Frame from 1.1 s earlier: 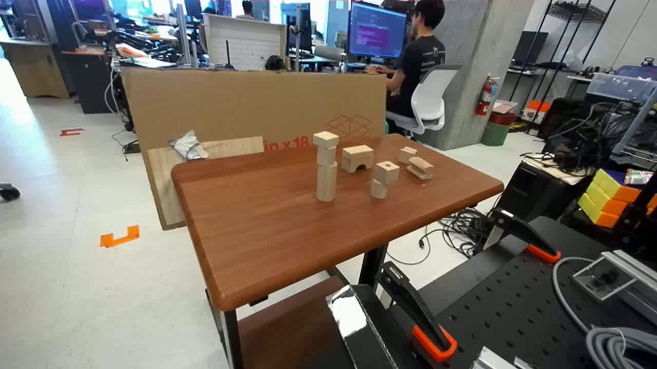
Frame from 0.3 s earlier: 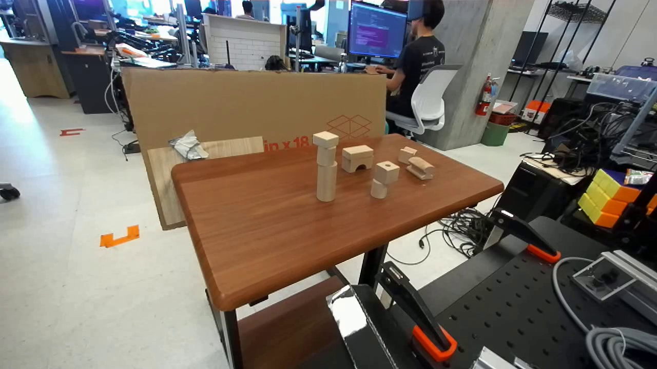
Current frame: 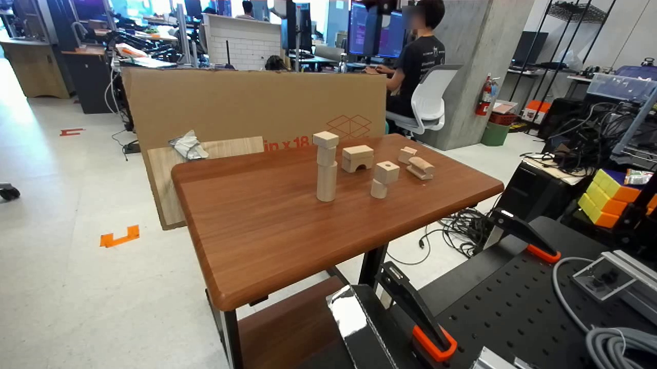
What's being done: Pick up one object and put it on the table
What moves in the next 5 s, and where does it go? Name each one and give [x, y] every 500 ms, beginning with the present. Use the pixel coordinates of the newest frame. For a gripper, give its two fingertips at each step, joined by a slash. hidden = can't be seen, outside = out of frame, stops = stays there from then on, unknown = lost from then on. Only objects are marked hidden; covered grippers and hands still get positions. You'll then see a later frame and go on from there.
small flat wooden block: [325, 139] [325, 139] [325, 139] [325, 139] [324, 140] [321, 139] [309, 134] [282, 135] [270, 163] [260, 169] [250, 175]
gripper: [369, 52]/[293, 47] [360, 66]/[299, 63] [368, 87]/[320, 92] [363, 120]/[319, 130] [347, 130]/[303, 141] [327, 139]/[307, 144] [317, 132]/[300, 136] [287, 133]/[268, 136] [277, 165]/[259, 168] [259, 170]/[240, 174] [256, 132]/[207, 138]

